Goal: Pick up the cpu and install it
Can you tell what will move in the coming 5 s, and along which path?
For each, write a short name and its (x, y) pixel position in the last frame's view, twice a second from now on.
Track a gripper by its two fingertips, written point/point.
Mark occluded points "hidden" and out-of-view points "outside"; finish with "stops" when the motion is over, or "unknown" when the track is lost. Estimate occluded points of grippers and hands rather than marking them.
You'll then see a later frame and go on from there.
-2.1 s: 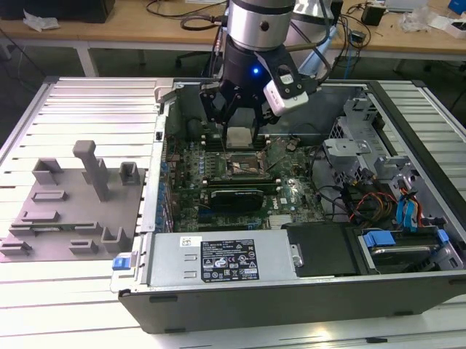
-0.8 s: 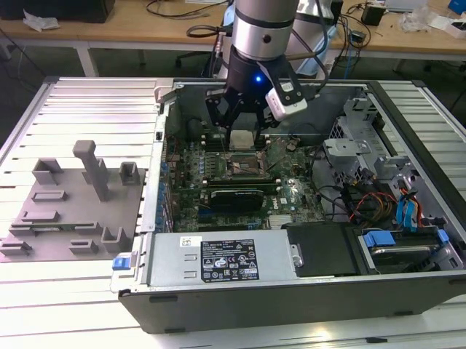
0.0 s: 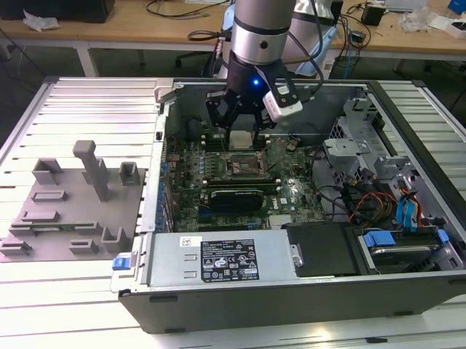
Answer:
gripper: (252, 143)/(228, 142) (251, 142)/(228, 141) (251, 144)/(228, 143) (251, 144)/(228, 142) (251, 145)/(228, 141) (251, 145)/(229, 140) (251, 146)/(230, 138) (251, 147)/(231, 138) (251, 148)/(233, 137) (250, 149)/(235, 136) (250, 150)/(237, 136)

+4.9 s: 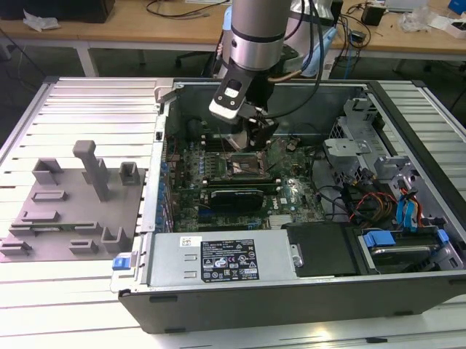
silver square CPU: (240, 140) (240, 140) (241, 141) (242, 141) (242, 142) (243, 144) (243, 146) (243, 148) (243, 150) stops
gripper: (250, 150)/(237, 136) (249, 151)/(239, 136) (249, 152)/(240, 136) (248, 153)/(243, 136) (247, 153)/(243, 137) (247, 155)/(244, 139) (246, 157)/(244, 141) (246, 159)/(244, 142) (245, 162)/(244, 145) (245, 165)/(244, 148) (245, 167)/(244, 151)

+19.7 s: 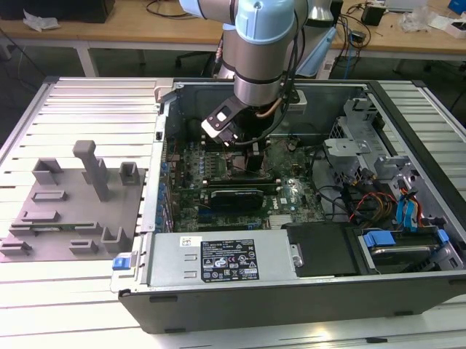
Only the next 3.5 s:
gripper: (249, 174)/(247, 158) (249, 174)/(247, 157) (249, 172)/(247, 155) (250, 170)/(247, 152) (250, 169)/(247, 152) (249, 166)/(248, 157) (248, 161)/(248, 161) (248, 161)/(248, 161)

